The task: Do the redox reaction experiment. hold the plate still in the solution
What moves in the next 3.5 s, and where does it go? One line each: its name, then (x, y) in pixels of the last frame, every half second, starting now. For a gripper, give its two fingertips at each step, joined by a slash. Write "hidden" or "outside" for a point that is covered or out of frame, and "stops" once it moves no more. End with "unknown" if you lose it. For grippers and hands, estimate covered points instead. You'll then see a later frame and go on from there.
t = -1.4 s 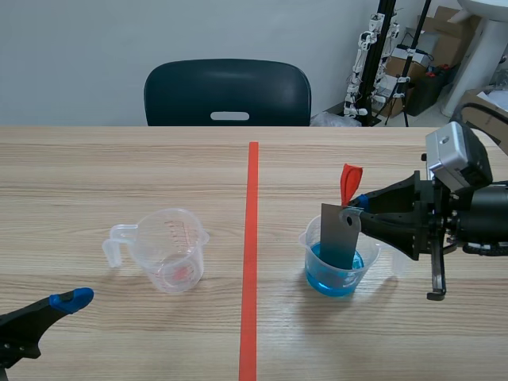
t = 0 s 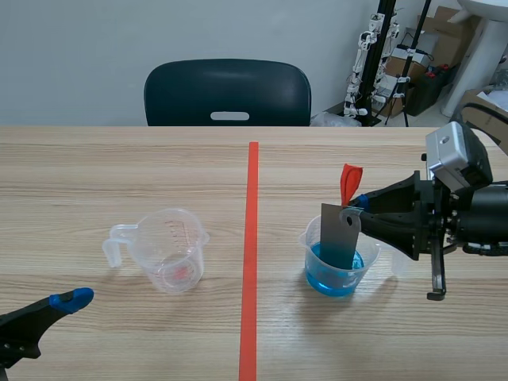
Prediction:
robot's right gripper: (349, 207)/(349, 207) (349, 203)/(349, 202) (356, 191)/(356, 190) (351, 202)/(351, 201) (349, 208)/(349, 208) stops

